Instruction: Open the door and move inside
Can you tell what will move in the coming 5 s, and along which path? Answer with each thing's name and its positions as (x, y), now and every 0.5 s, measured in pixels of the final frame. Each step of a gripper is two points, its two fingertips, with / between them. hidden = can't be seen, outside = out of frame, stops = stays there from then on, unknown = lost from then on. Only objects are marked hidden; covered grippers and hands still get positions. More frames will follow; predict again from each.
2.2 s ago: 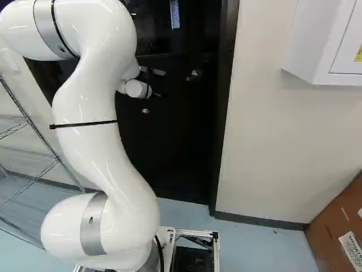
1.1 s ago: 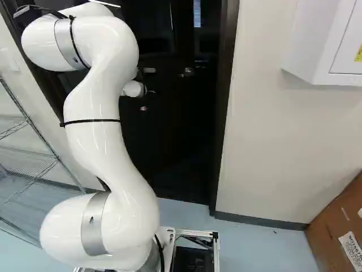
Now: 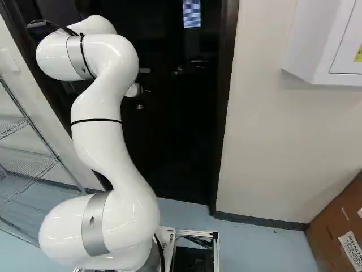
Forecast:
black two-finger gripper: (146, 83)/(151, 86) (144, 83)/(149, 86) (141, 83)/(147, 87) (137, 83)/(143, 87) (135, 84)/(141, 88) (135, 86)/(140, 90) (135, 88)/(141, 92) (137, 90)/(143, 94) (139, 92)/(145, 96) stops

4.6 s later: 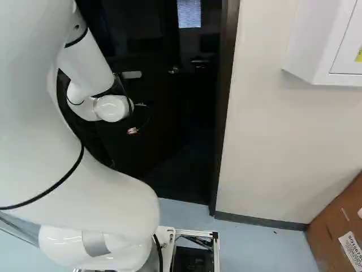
dark door with window and lever handle: (115, 73) (115, 74) (114, 76) (113, 79) (111, 82) (110, 86) (109, 90) (108, 93) stops

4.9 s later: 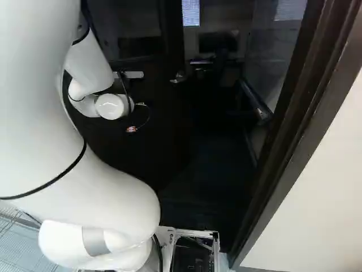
dark door with window and lever handle: (108, 94) (101, 94) (95, 93) (88, 93) (83, 93) (78, 93) (73, 93) (68, 94) (65, 94) stops
black two-finger gripper: (141, 93)/(148, 96) (138, 91)/(144, 95) (135, 90)/(141, 93) (131, 88)/(137, 91) (126, 87)/(132, 91) (121, 87)/(127, 90) (116, 87)/(121, 90) (111, 87)/(117, 90) (110, 87)/(116, 90) (113, 87)/(119, 90) (117, 87)/(123, 90)

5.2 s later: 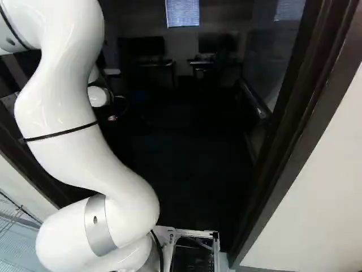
black two-finger gripper: (119, 87)/(125, 91) (124, 88)/(130, 92) (130, 91)/(136, 94) (135, 93)/(142, 96) (140, 93)/(147, 96) (144, 92)/(151, 96) (149, 93)/(156, 96) (154, 94)/(161, 97) (155, 95)/(162, 99) stops

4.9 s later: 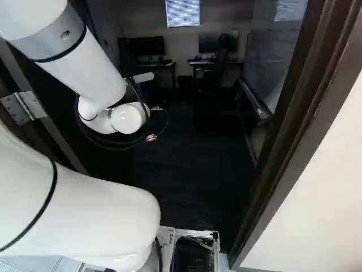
dark door with window and lever handle: (64, 95) (59, 103) (53, 114) (49, 123) (45, 135) (41, 148) (36, 161) (32, 174) (27, 190) (23, 208) (19, 226)

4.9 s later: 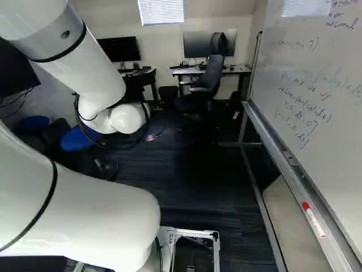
dark door with window and lever handle: (20, 224) (18, 234) (16, 244) (14, 254) (11, 260) stops
black two-finger gripper: (155, 96)/(162, 100) (155, 96)/(162, 100) (155, 96)/(162, 100) (155, 96)/(162, 100) (155, 96)/(162, 100) (155, 97)/(163, 101) (157, 98)/(164, 102) (163, 105)/(170, 109) (171, 114)/(177, 119) (176, 121)/(182, 126) (178, 124)/(184, 129)

